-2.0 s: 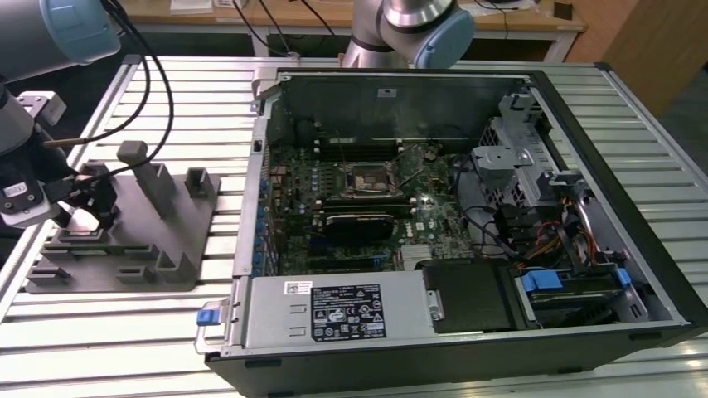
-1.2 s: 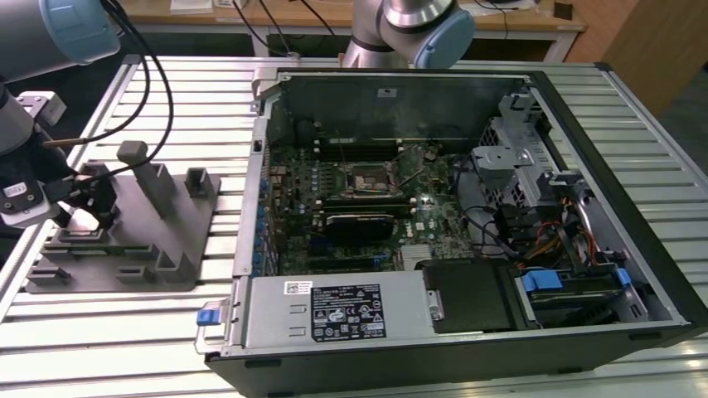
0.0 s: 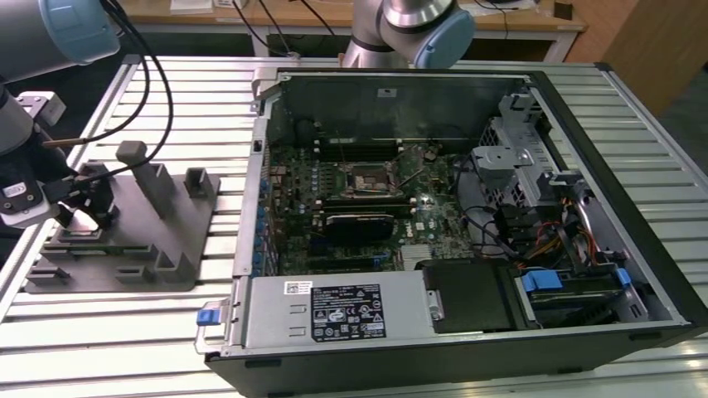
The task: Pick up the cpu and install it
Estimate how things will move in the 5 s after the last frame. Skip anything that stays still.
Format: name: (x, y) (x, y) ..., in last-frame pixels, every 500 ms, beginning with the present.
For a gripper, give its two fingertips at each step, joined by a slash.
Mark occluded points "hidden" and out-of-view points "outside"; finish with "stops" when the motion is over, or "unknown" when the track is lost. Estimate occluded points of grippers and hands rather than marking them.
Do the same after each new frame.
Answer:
square silver CPU: (81, 223) (81, 223) (81, 223) (81, 223) (81, 223) (81, 223) (81, 223) (80, 222) (77, 220) (73, 215) (69, 211)
gripper: (105, 222)/(75, 222) (105, 222)/(75, 222) (107, 222)/(72, 222) (107, 221)/(71, 221) (107, 221)/(71, 221) (104, 221)/(74, 221) (104, 221)/(74, 221) (103, 220)/(73, 220) (101, 217)/(70, 217) (97, 213)/(66, 213) (94, 210)/(62, 210)

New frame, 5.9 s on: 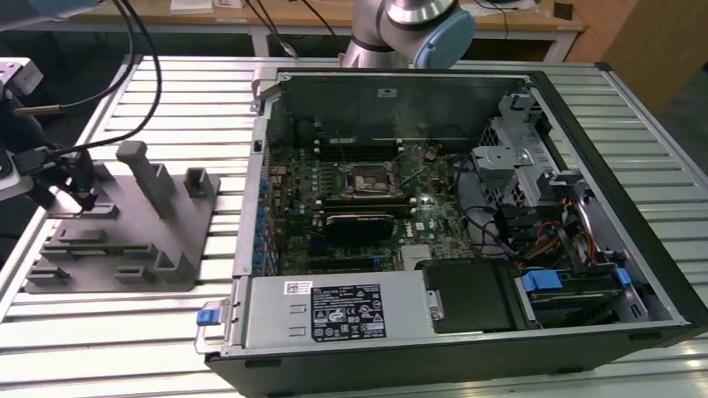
square silver CPU: (63, 205) (60, 200) (55, 195) (50, 191) (45, 186) (39, 179) (33, 172) (27, 165) (21, 159) (16, 151) (11, 144)
gripper: (89, 203)/(56, 204) (85, 199)/(52, 199) (82, 195)/(48, 195) (78, 190)/(44, 190) (73, 185)/(39, 185) (68, 179)/(33, 179) (63, 172)/(27, 172) (57, 165)/(21, 165) (52, 158)/(15, 158) (46, 151)/(8, 151) (39, 143)/(0, 143)

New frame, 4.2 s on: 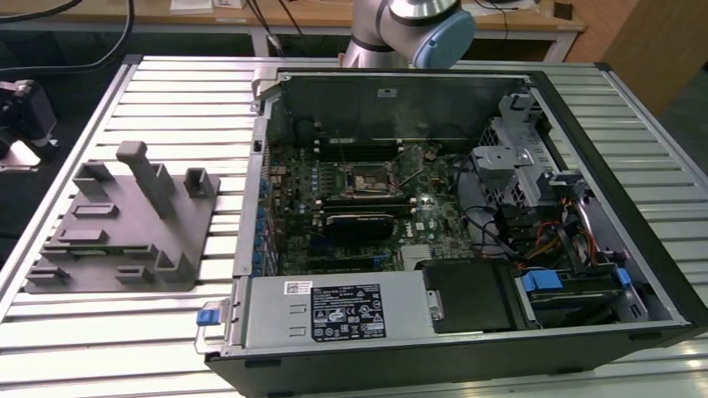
square silver CPU: (19, 156) (14, 148) (9, 140) (5, 133) (0, 125) hidden hidden hidden (0, 116) (3, 113) (11, 112)
gripper: (50, 156)/(12, 156) (43, 147)/(4, 148) (37, 140)/outside (30, 132)/outside (23, 123)/outside (18, 117)/outside (16, 114)/outside (16, 114)/outside (23, 114)/outside (32, 114)/outside (44, 114)/(1, 114)

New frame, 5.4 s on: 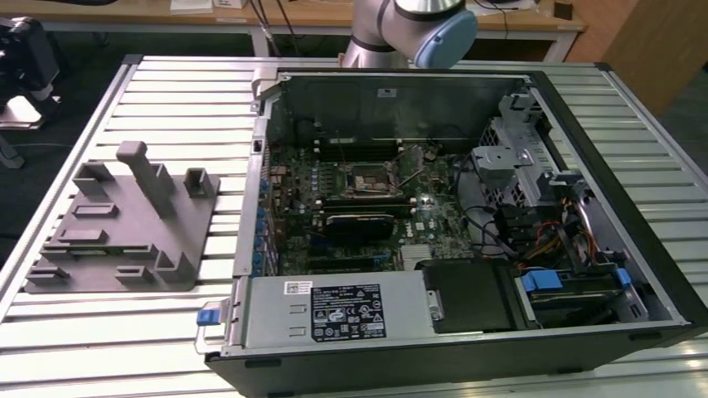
square silver CPU: (19, 112) (30, 112) (42, 112) (54, 111) (65, 111) (76, 111) (87, 111) (98, 111) (110, 110) (121, 109) (133, 109)
gripper: (53, 114)/(11, 114) (64, 113)/(22, 113) (76, 113)/(34, 113) (87, 113)/(45, 113) (97, 113)/(56, 113) (108, 113)/(67, 113) (118, 112)/(77, 112) (128, 112)/(87, 112) (138, 112)/(97, 112) (149, 112)/(108, 112) (160, 112)/(119, 111)

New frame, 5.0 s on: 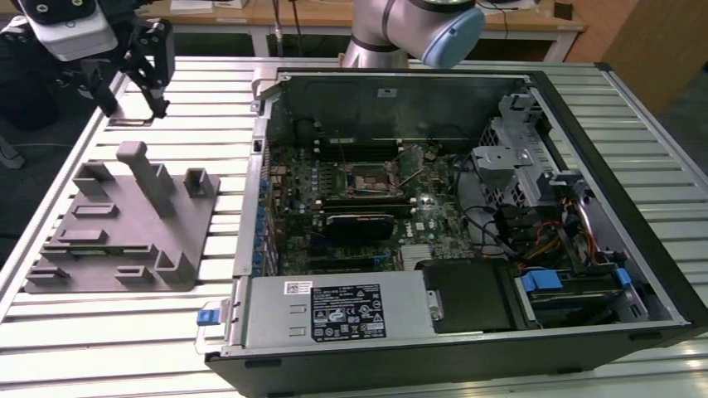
square silver CPU: (133, 109) (145, 109) (157, 108) (171, 108) (186, 107) (201, 107) (216, 106) (230, 107) (243, 108) (257, 109) (270, 110)
gripper: (160, 112)/(119, 111) (172, 111)/(132, 111) (185, 111)/(144, 111) (197, 110)/(157, 110) (210, 110)/(170, 110) (228, 109)/(189, 109) (242, 108)/(202, 108) (255, 108)/(216, 108) (267, 107)/(228, 107) (277, 109)/(238, 108) (290, 111)/(252, 111)

